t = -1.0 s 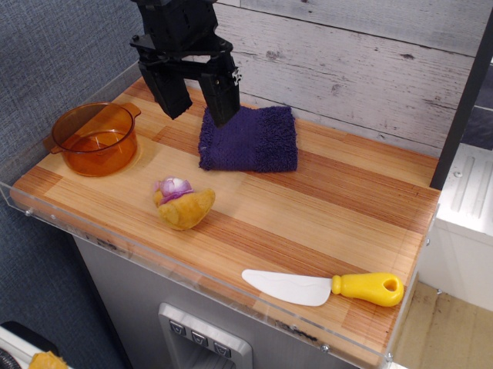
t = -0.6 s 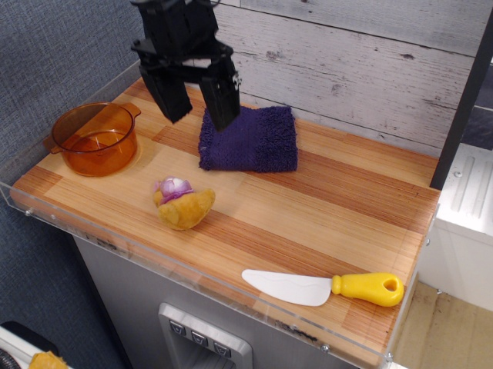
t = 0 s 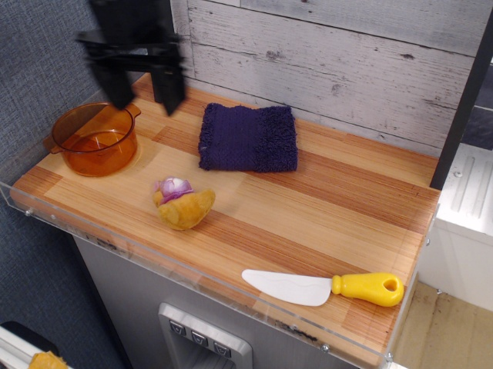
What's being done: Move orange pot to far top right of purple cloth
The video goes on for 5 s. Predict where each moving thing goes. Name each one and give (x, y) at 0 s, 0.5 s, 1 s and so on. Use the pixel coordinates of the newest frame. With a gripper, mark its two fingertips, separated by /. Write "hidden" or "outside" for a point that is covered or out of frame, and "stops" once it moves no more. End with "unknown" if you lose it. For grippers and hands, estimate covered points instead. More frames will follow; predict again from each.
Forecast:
transparent orange pot: (95, 139) (96, 139) (101, 141) (106, 142) (111, 144) (121, 125) (130, 105) (213, 91) (351, 139) (371, 170) (334, 177)
black robot gripper: (123, 105)/(173, 111) (67, 112)/(119, 118) (91, 125)/(135, 133) (114, 138)/(150, 149) (138, 151)/(166, 164) (150, 132)/(172, 143) (162, 114)/(179, 122) (245, 104)/(258, 111) (383, 167)/(395, 172) (397, 201)/(411, 207) (355, 205)/(369, 211)

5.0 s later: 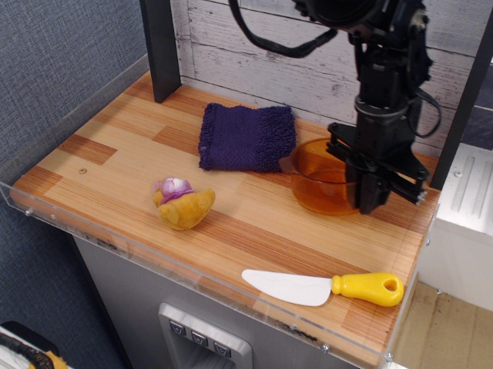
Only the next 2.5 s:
black robot gripper: (355, 205)/(369, 211) (345, 200)/(373, 215) (334, 177)/(377, 200) (313, 145)/(365, 168) (287, 127)/(340, 149) (267, 116)/(321, 138)

